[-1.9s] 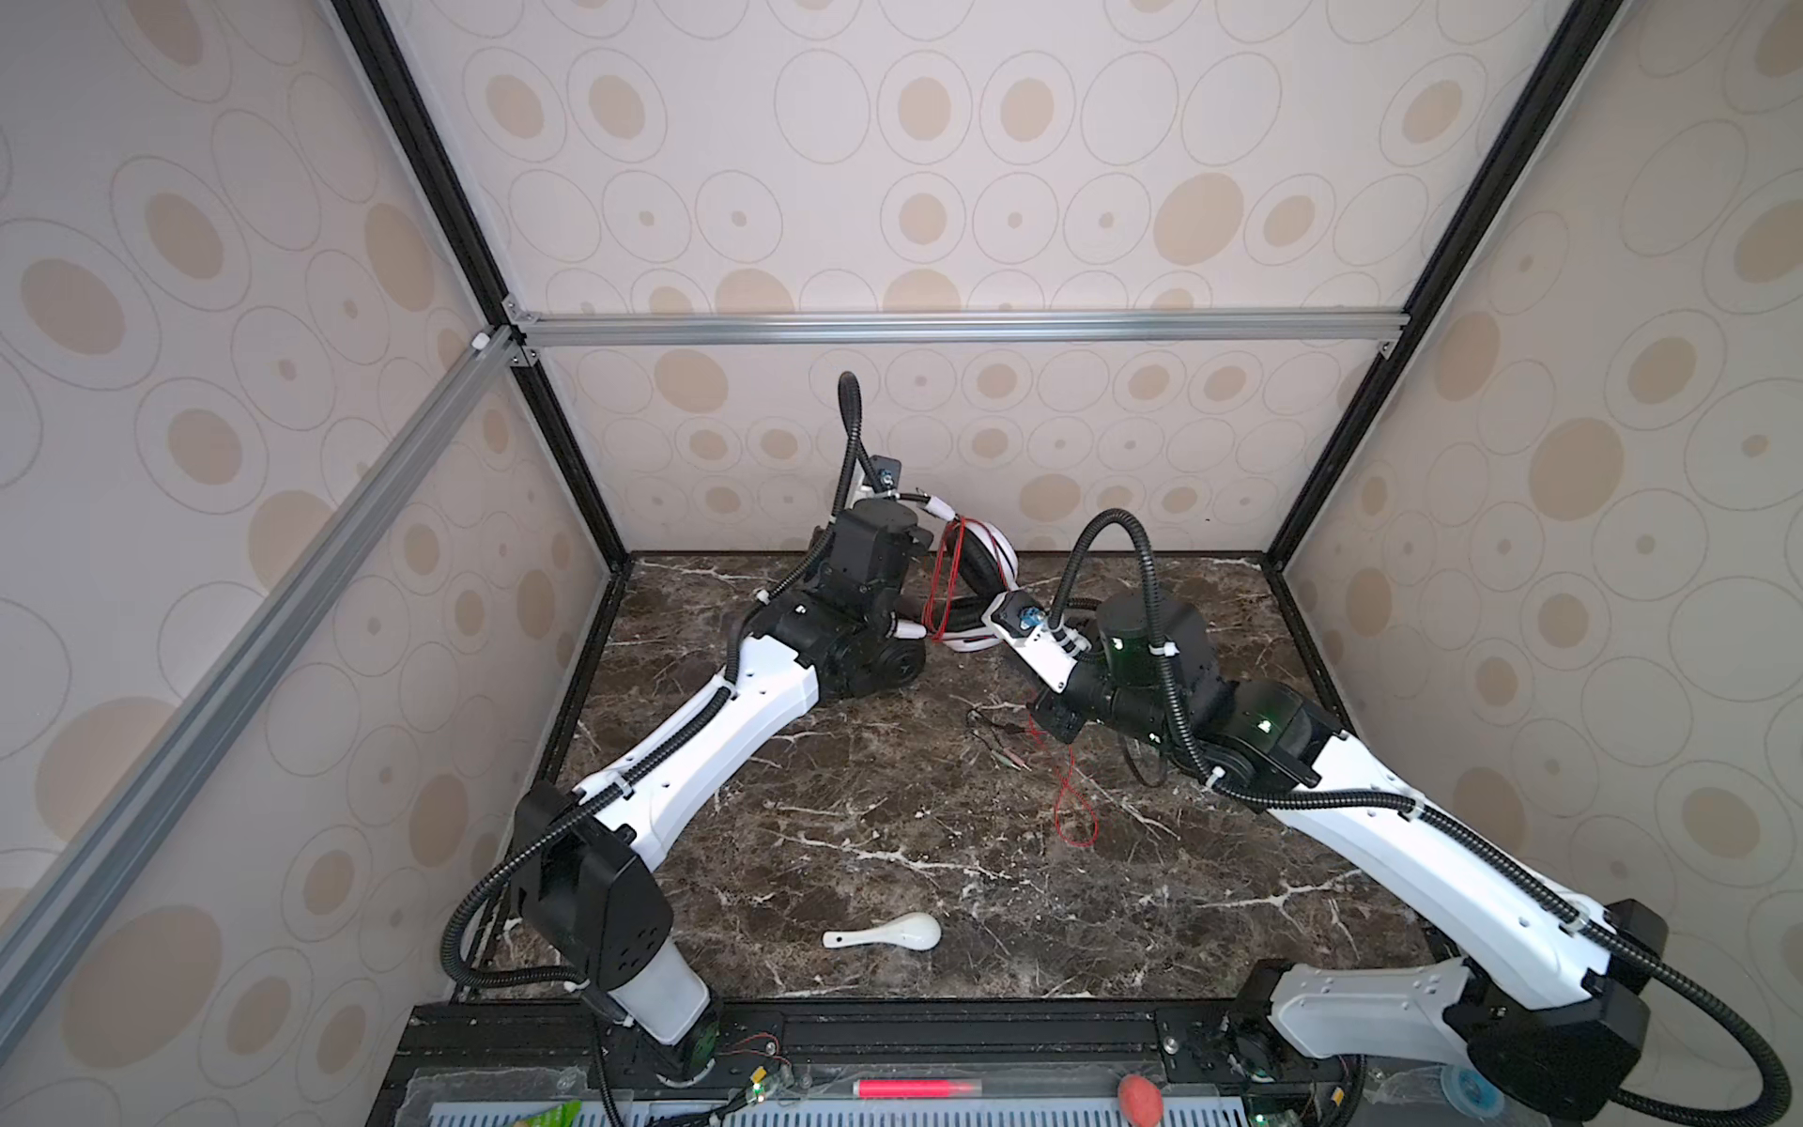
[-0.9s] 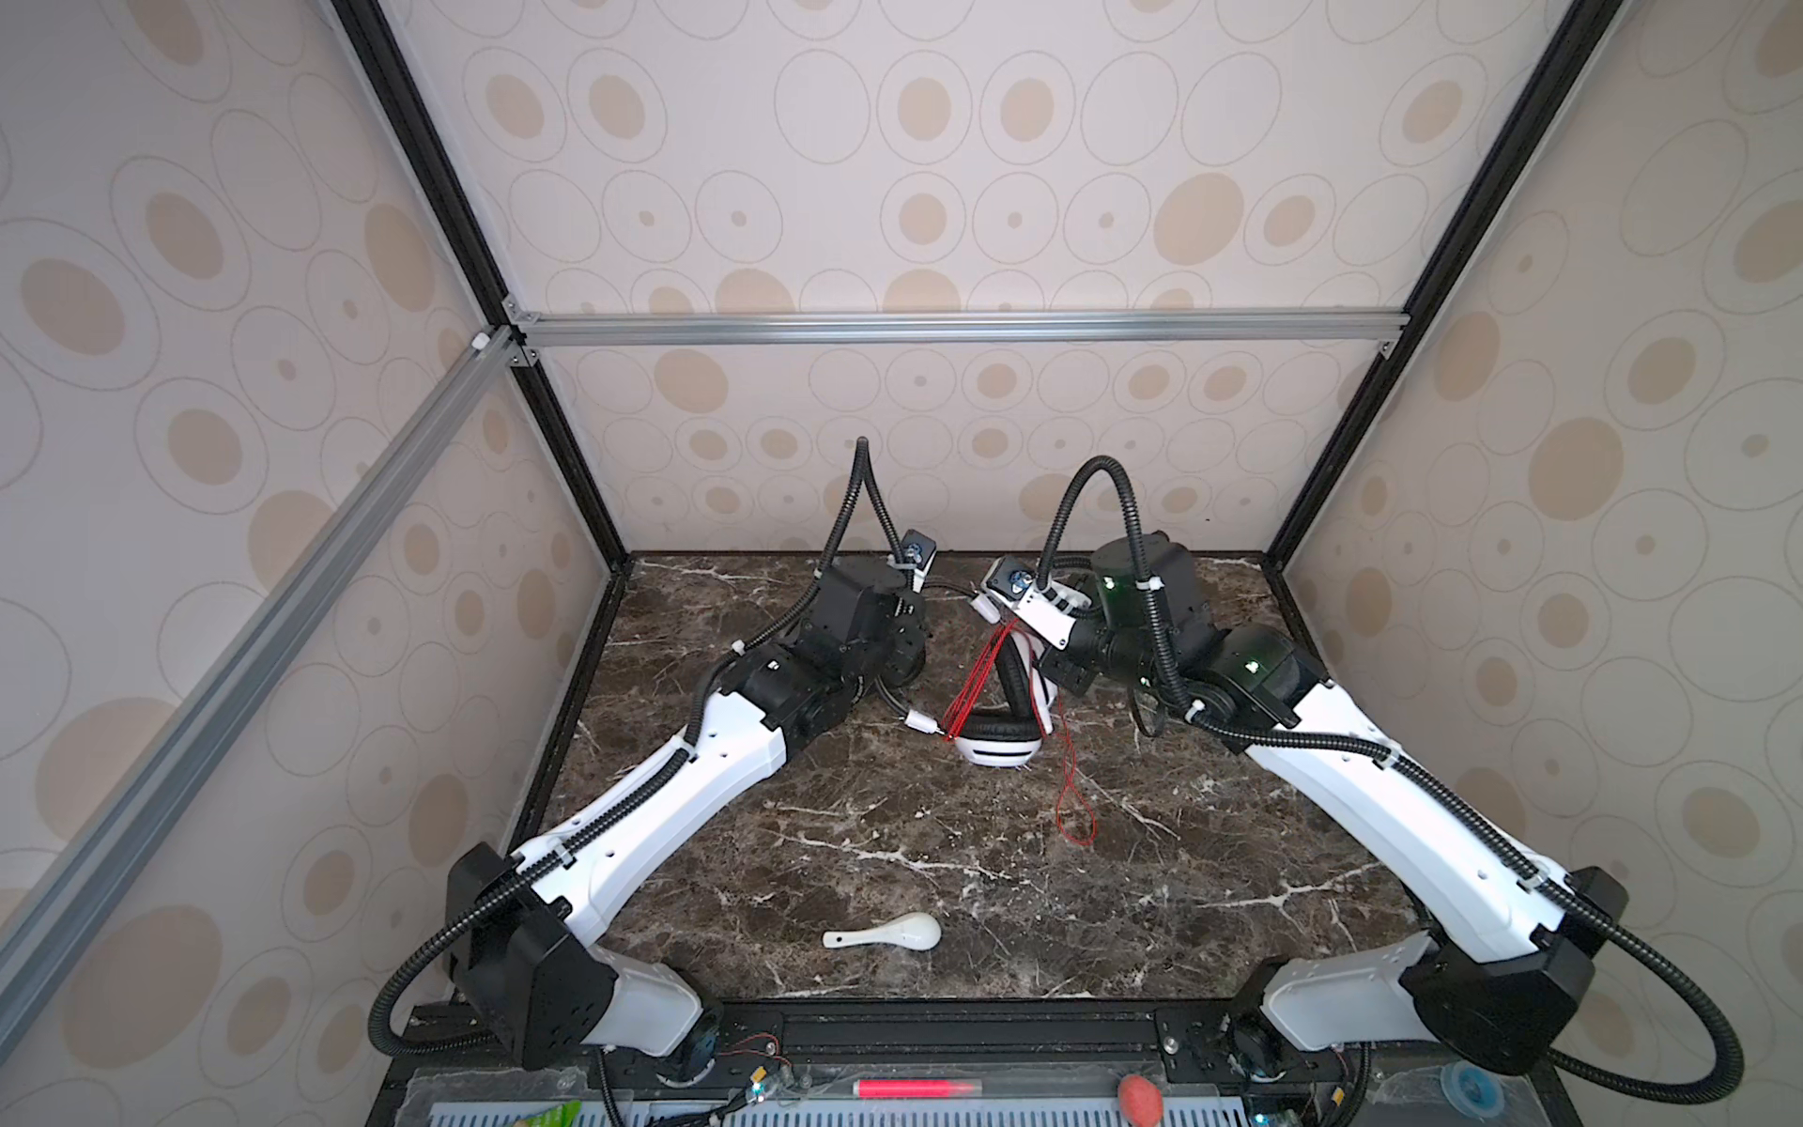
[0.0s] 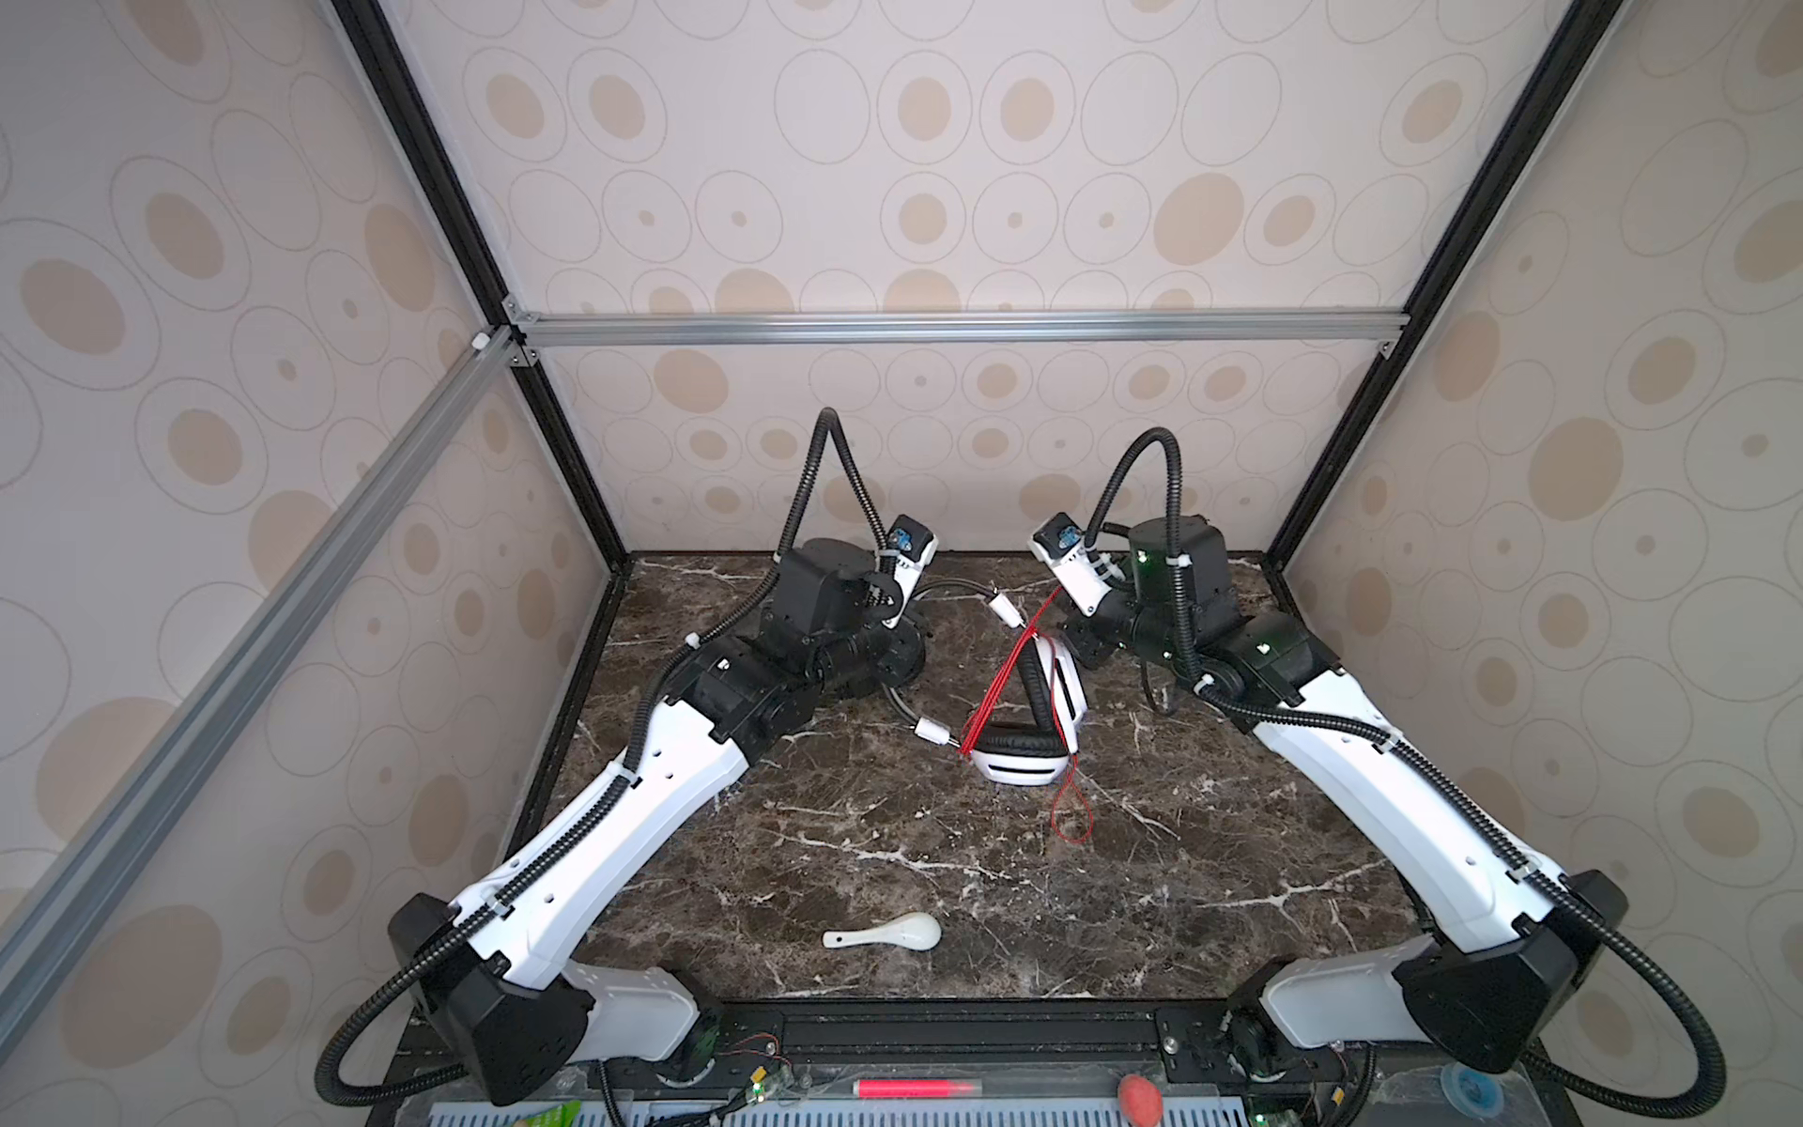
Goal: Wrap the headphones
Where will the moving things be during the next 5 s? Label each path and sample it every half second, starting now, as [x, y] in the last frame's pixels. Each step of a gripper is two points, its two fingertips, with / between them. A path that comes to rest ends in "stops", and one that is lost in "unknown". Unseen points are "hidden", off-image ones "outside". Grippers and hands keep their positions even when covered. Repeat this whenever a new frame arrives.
white headphones with red cable: [995, 693] [1006, 673] [1031, 642] [1059, 591] [1083, 543] [1085, 494] [1054, 444] [1008, 424] [960, 475] [944, 532] [944, 583]
left gripper: [901, 625]/[887, 642] [904, 592]/[890, 611] [924, 552]/[910, 575] [945, 494]/[930, 520] [960, 448]/[943, 476] [947, 421]/[934, 449] [911, 403]/[903, 430] [882, 415]/[877, 437] [860, 460]/[856, 479] [864, 504]/[858, 520] [868, 544]/[859, 561]
right gripper: [1068, 645]/[1076, 651] [1079, 625]/[1087, 631] [1090, 634]/[1099, 640] [1074, 656]/[1082, 661] [1050, 651]/[1058, 652] [1035, 642]/[1044, 636] [1037, 658]/[1045, 652] [1025, 684]/[1033, 678] [1011, 704]/[1020, 699] stops

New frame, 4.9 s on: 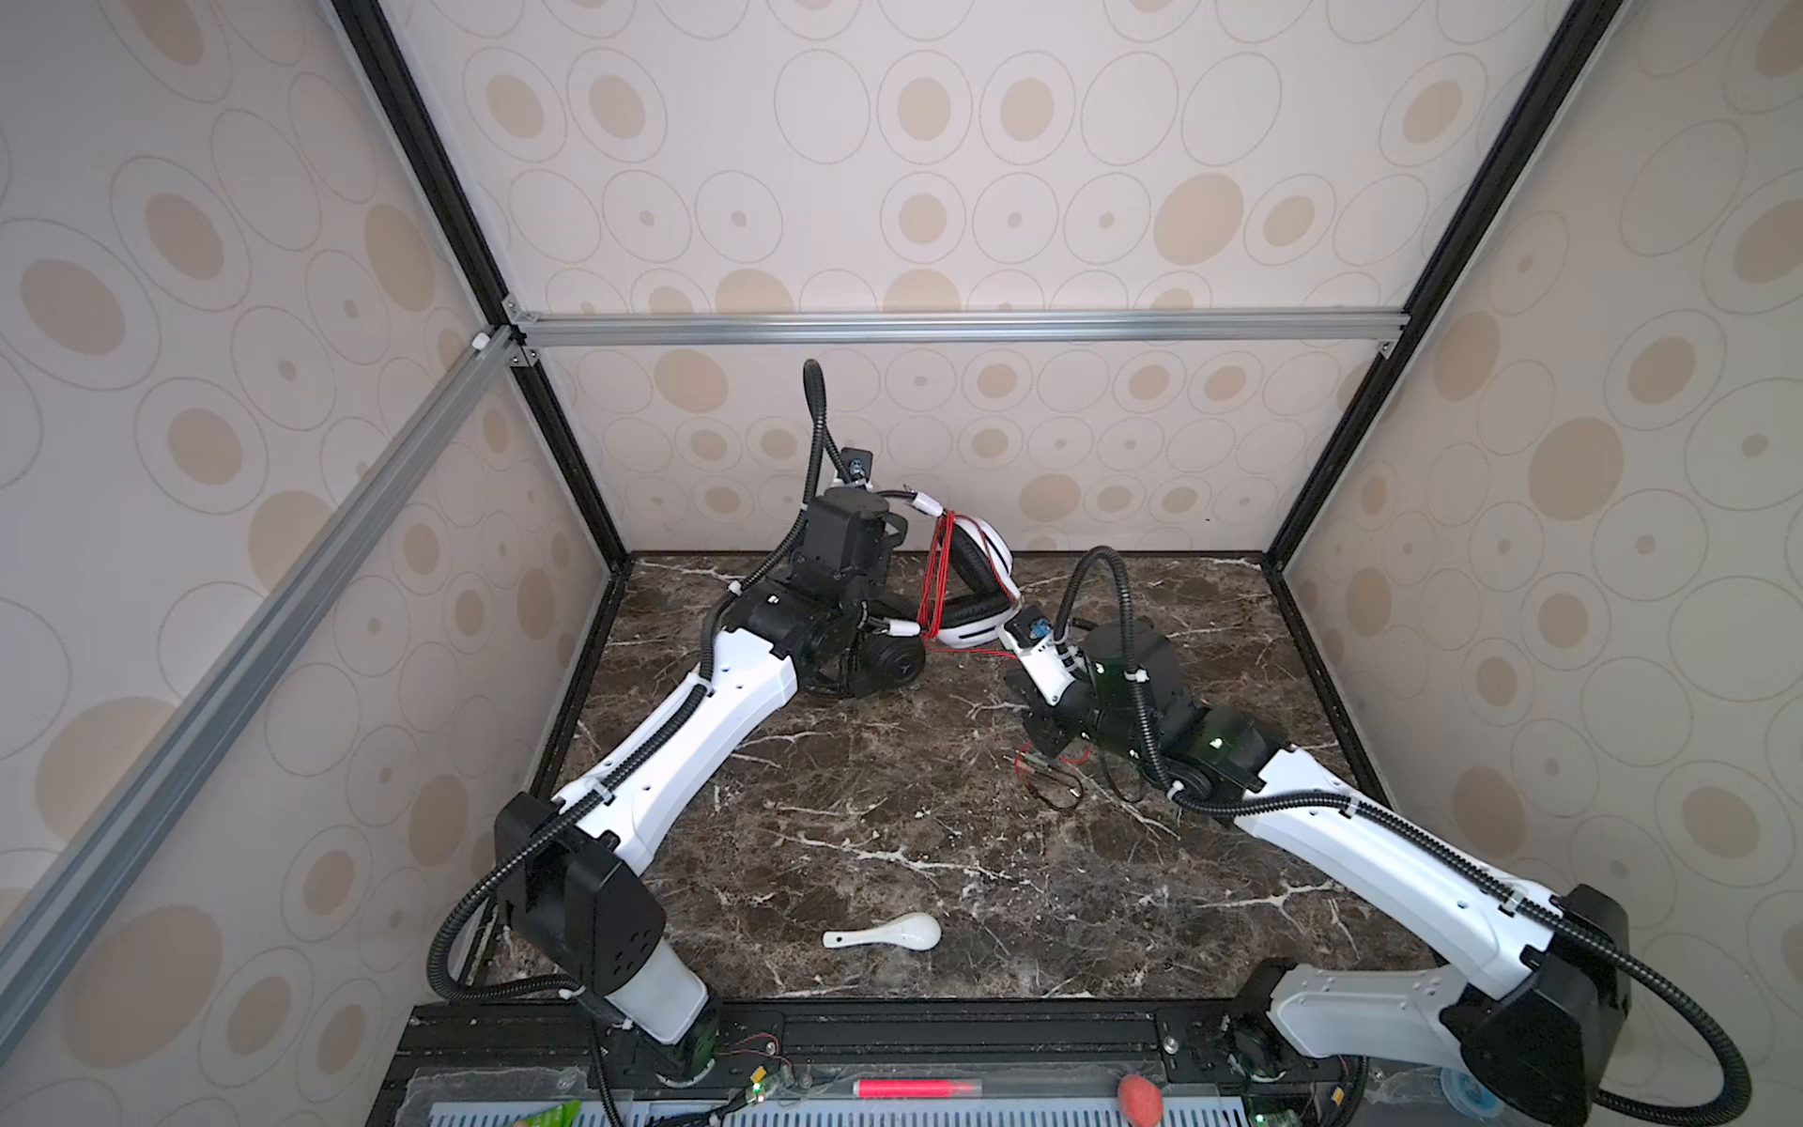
white headphones with red cable: [947, 569] [938, 620] [939, 665] [953, 680] [964, 686] [975, 687] [995, 656] [1027, 601] [1049, 562] [1054, 528] [1036, 487]
left gripper: [870, 533]/[862, 549] [862, 575]/[851, 592] [859, 609]/[848, 626] [866, 617]/[852, 634] [872, 619]/[858, 635] [879, 612]/[865, 630] [892, 572]/[878, 594] [916, 514]/[902, 539] [931, 476]/[915, 503] [929, 449]/[914, 478] [904, 434]/[892, 462]
right gripper: [1014, 710]/[1023, 704] [1019, 699]/[1027, 700] [1018, 679]/[1026, 684] [1021, 657]/[1030, 663] [1026, 643]/[1034, 649] [1034, 630]/[1042, 636] [1053, 628]/[1061, 633] [1065, 647]/[1073, 653] [1059, 656]/[1068, 660] [1050, 655]/[1058, 654] [1048, 647]/[1056, 642]

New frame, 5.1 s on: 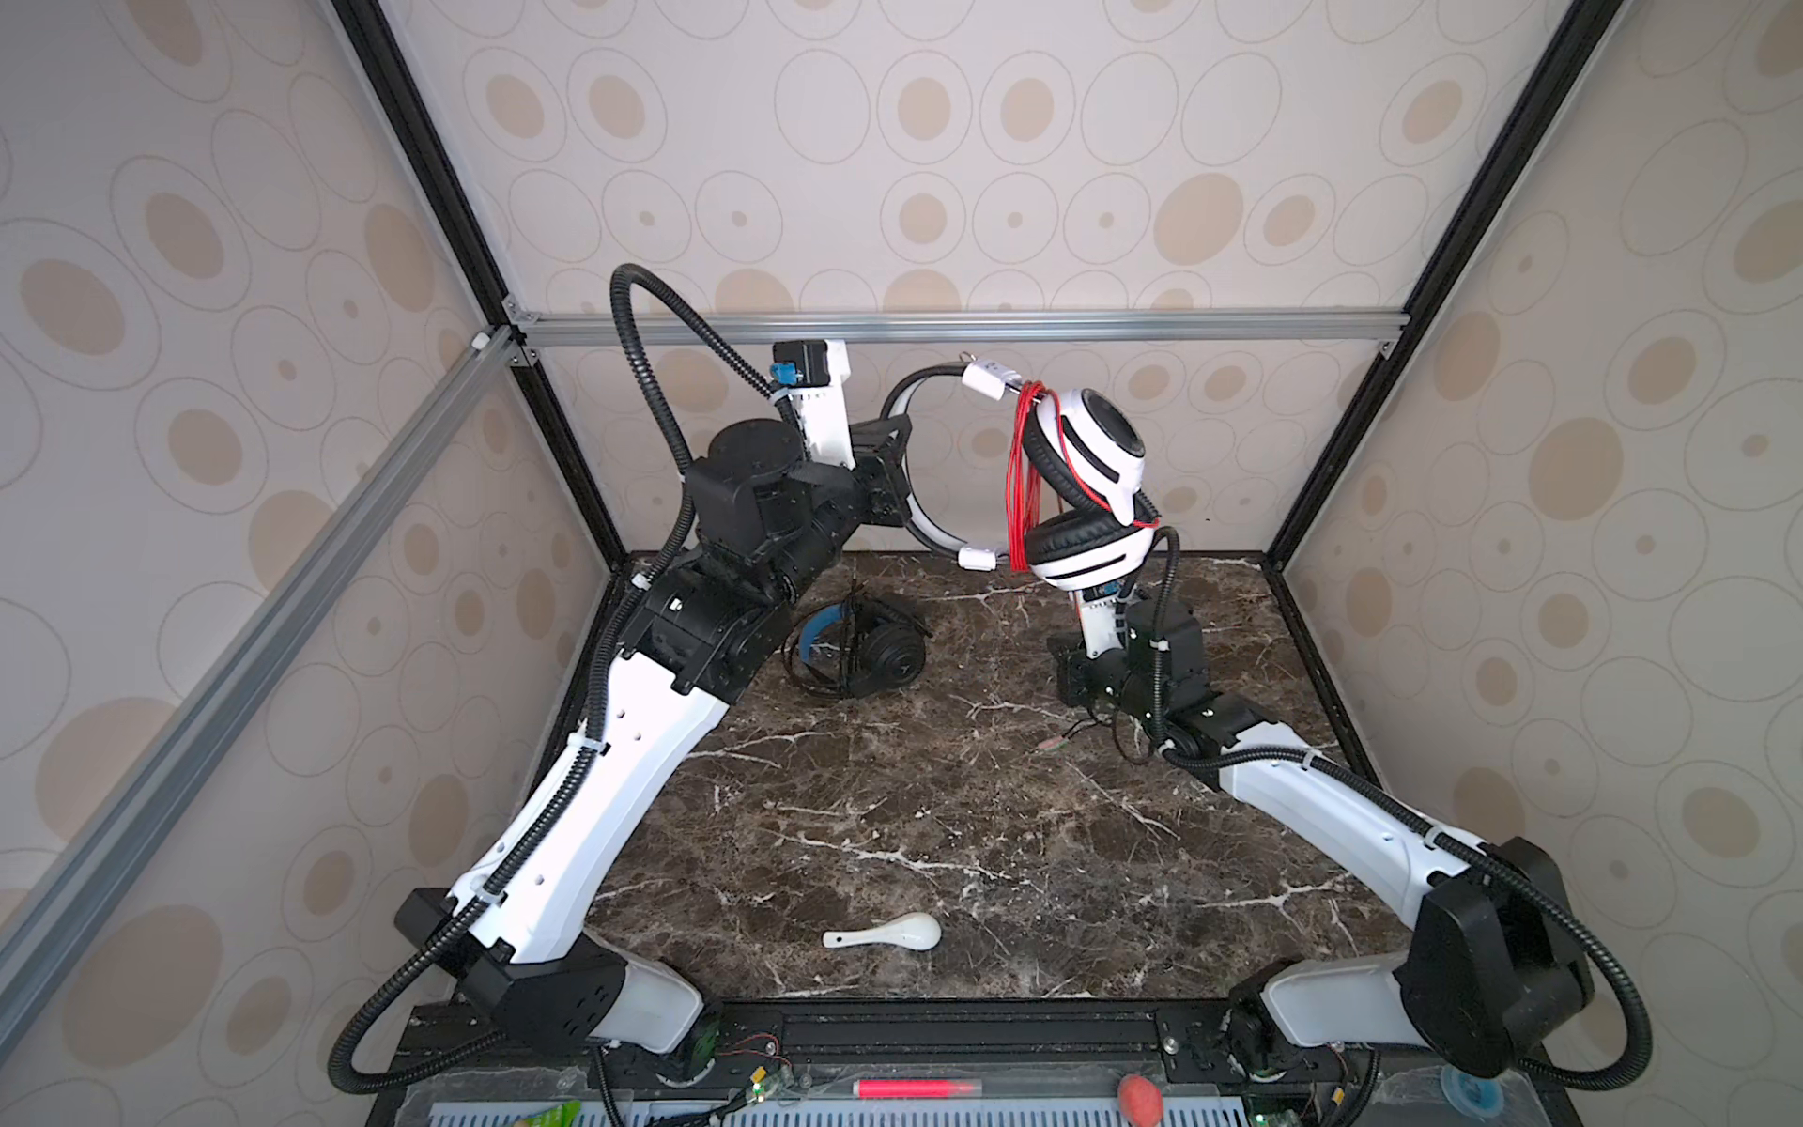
white headphones with red cable: [1031, 479] [1017, 445] [1000, 442] [964, 521] [961, 592] [970, 658] [975, 693] [975, 713] [975, 726] [985, 716] [1001, 700]
left gripper: [899, 431]/[887, 459] [882, 431]/[876, 456] [870, 437]/[868, 459] [862, 499]/[856, 516] [883, 554]/[873, 571] [896, 605]/[884, 622] [898, 632]/[884, 649] [891, 650]/[876, 666] [887, 659]/[873, 676] [895, 647]/[881, 664] [910, 625]/[896, 646]
right gripper: [1048, 645]/[1056, 640] [1051, 662]/[1059, 656] [1034, 685]/[1042, 679] [1023, 707]/[1031, 702] [1023, 695]/[1032, 695] [1021, 691]/[1029, 695] [1025, 691]/[1033, 697] [1029, 687]/[1038, 692] [1043, 689]/[1051, 695] [1069, 695]/[1077, 701] [1090, 709]/[1098, 715]

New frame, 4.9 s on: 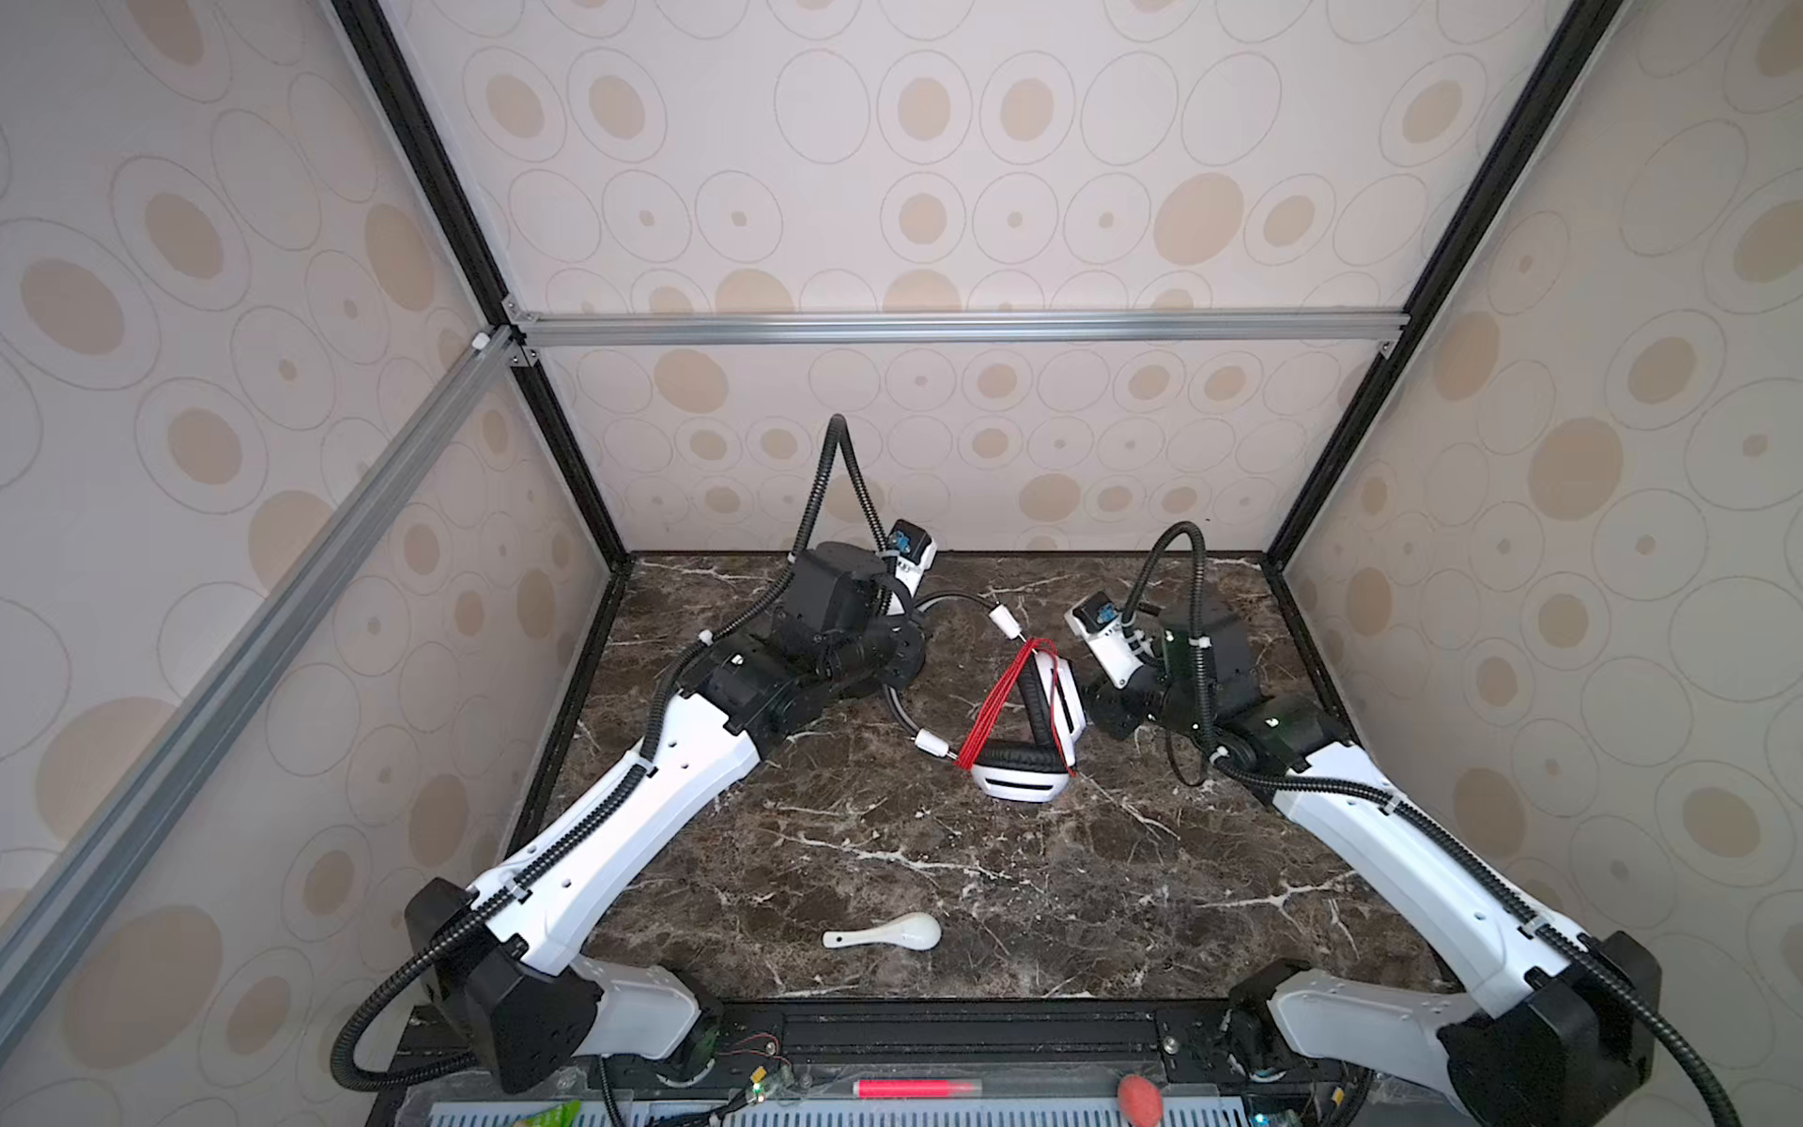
white headphones with red cable: [995, 704] [1027, 681] [1050, 681] [1063, 686] [1067, 687] [1068, 685] [1061, 662] stops
left gripper: [904, 631]/[890, 651] [932, 603]/[918, 625] [952, 600]/[938, 622] [964, 602]/[950, 625] [971, 605]/[957, 628] [972, 604]/[958, 626] [963, 587]/[949, 610] stops
right gripper: [1085, 704]/[1093, 710] [1111, 728]/[1119, 733] [1129, 733]/[1138, 736] [1130, 730]/[1139, 733] [1127, 723]/[1136, 726] [1127, 719]/[1135, 722] [1127, 714]/[1135, 717] [1122, 708]/[1131, 711] stops

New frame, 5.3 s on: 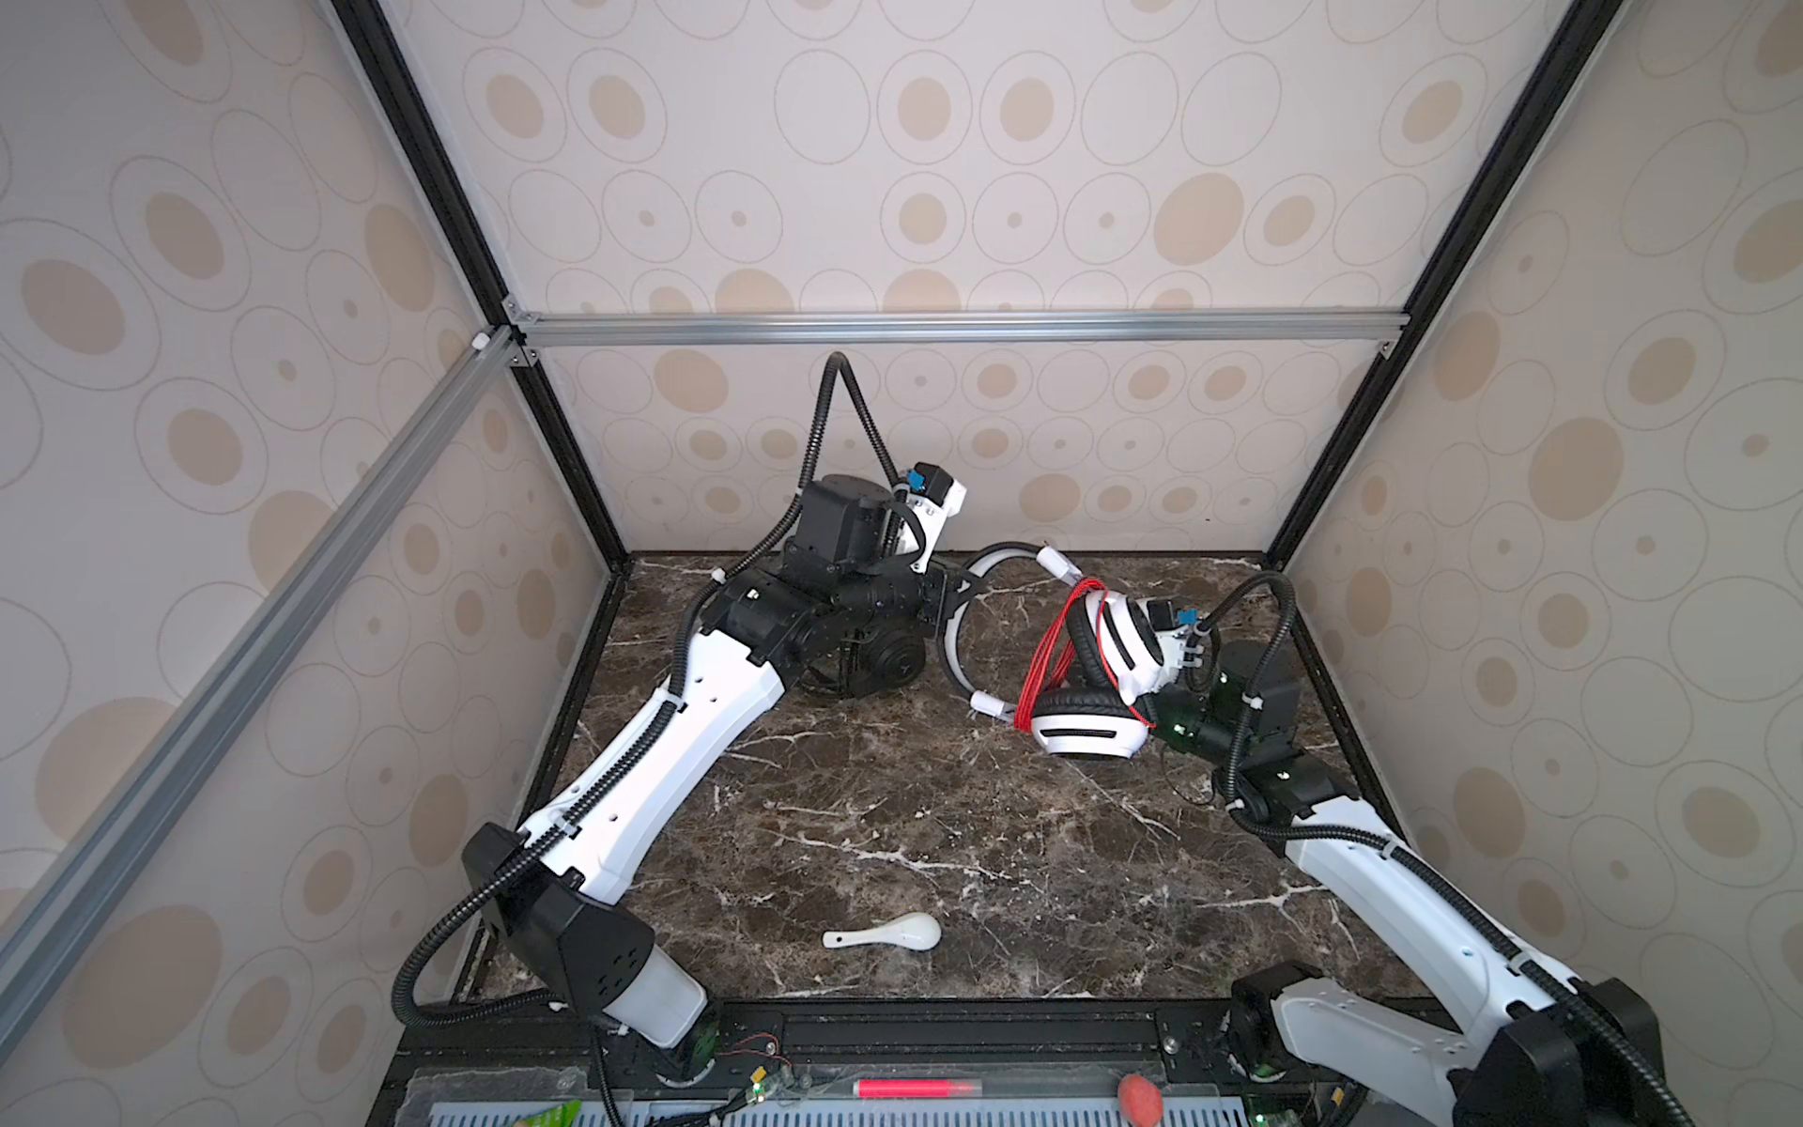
white headphones with red cable: [1062, 654] [1070, 610] [1072, 553] [1062, 535] [1057, 533] [1035, 561] [1014, 593] [1009, 618] [1009, 640] [1012, 632] [1014, 625]
left gripper: [961, 580]/[947, 603] [964, 553]/[952, 577] [957, 522]/[949, 547] [943, 514]/[939, 537] [938, 514]/[934, 536] [931, 532]/[926, 553] [922, 559]/[916, 579] [915, 580]/[908, 599] [910, 597]/[902, 617] stops
right gripper: [1113, 699]/[1121, 702] [1096, 686]/[1104, 683] [1074, 672]/[1083, 667] [1064, 669]/[1073, 664] [1056, 669]/[1064, 663] [1040, 671]/[1048, 665] [1014, 677]/[1022, 672] [998, 698]/[1007, 692] [995, 724]/[1003, 718] [1002, 706]/[1011, 702] [1001, 686]/[1009, 683]

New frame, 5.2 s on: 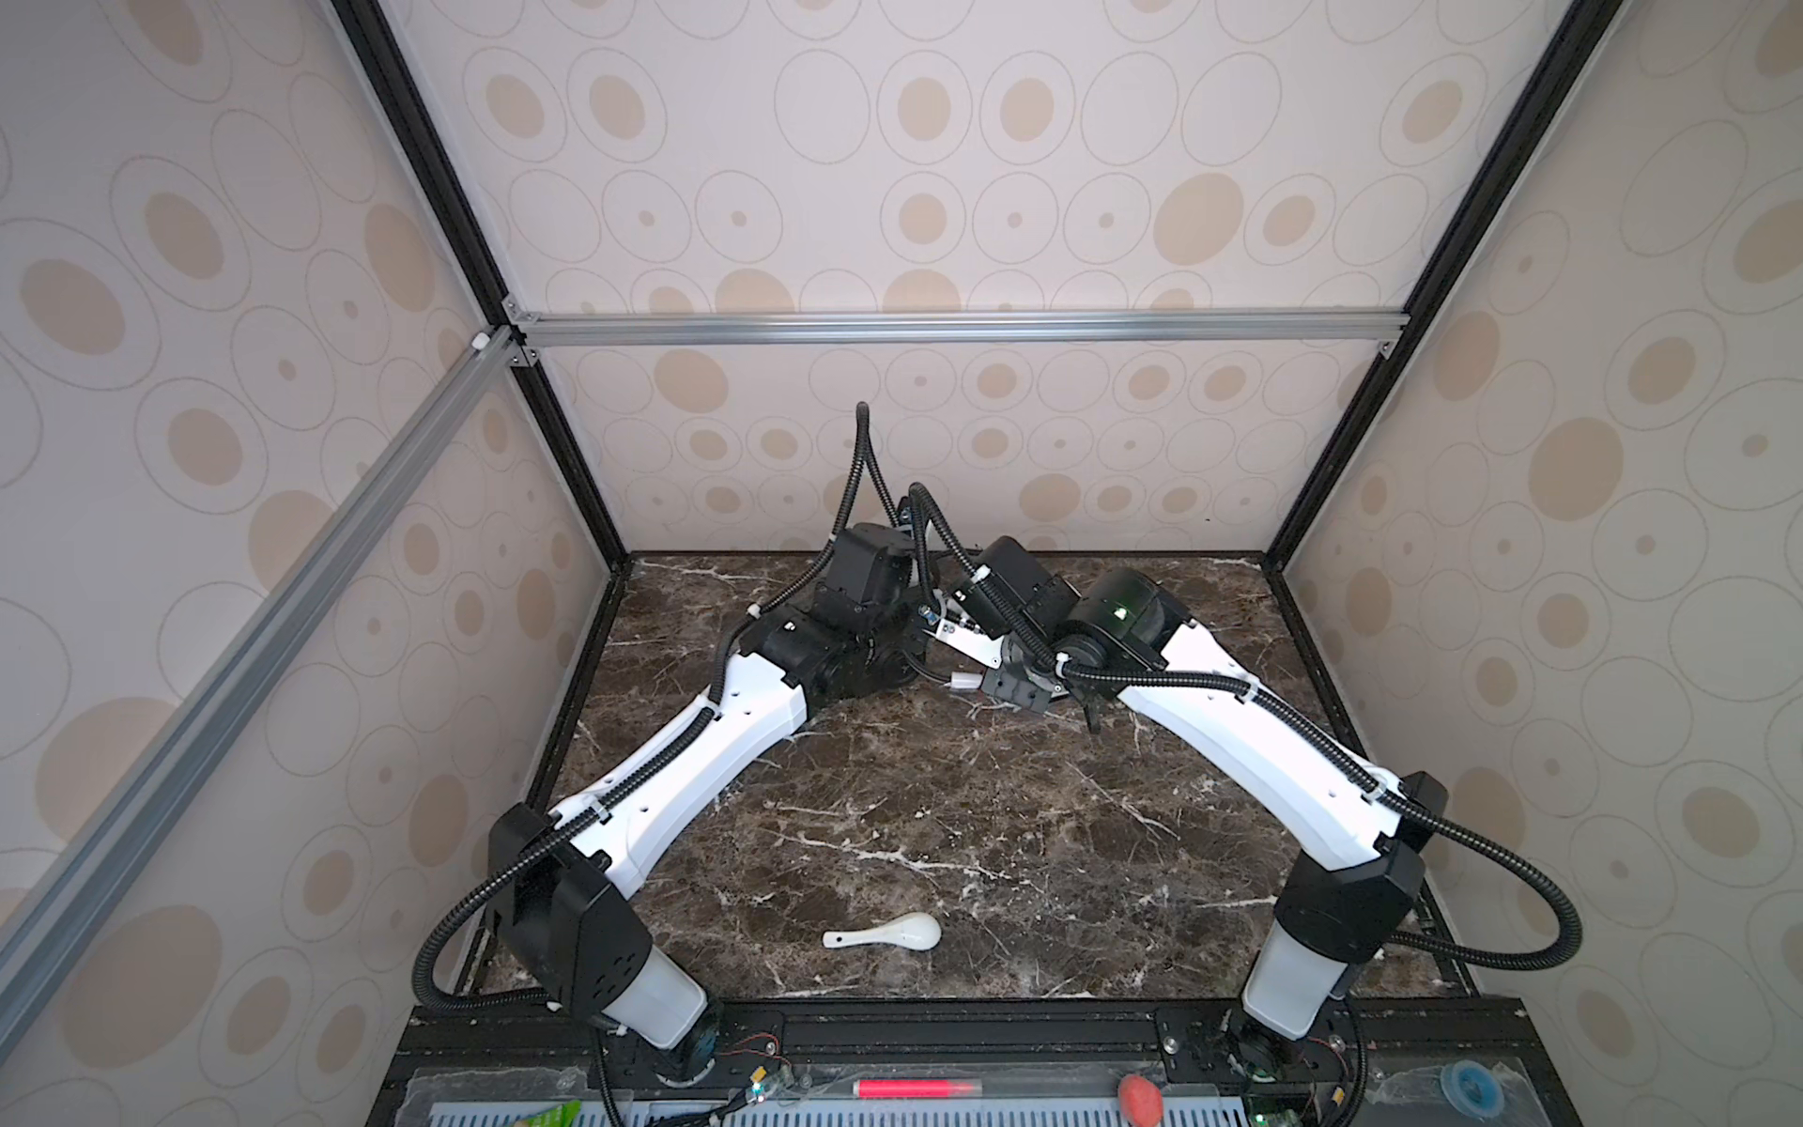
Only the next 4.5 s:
white headphones with red cable: [1014, 623] [1018, 623] [1023, 624] [1027, 625] [1031, 625] [1029, 673] [1028, 689] [1038, 680] [1058, 668] [1076, 654]
left gripper: [910, 592]/[901, 611] [920, 592]/[912, 611] [927, 592]/[918, 611] [932, 592]/[923, 611] [937, 592]/[929, 611] [934, 619]/[923, 638] [933, 630]/[921, 650] [944, 639]/[935, 659] [969, 645]/[960, 662] [997, 637]/[989, 654]
right gripper: [997, 679]/[1006, 676] [995, 663]/[1006, 658] [997, 647]/[1011, 640] [1002, 631]/[1021, 621] [1003, 622]/[1027, 608] [1007, 604]/[1035, 590] [1022, 589]/[1050, 575] [1103, 586]/[1113, 560] [1133, 616]/[1136, 585] [1118, 640]/[1121, 609]

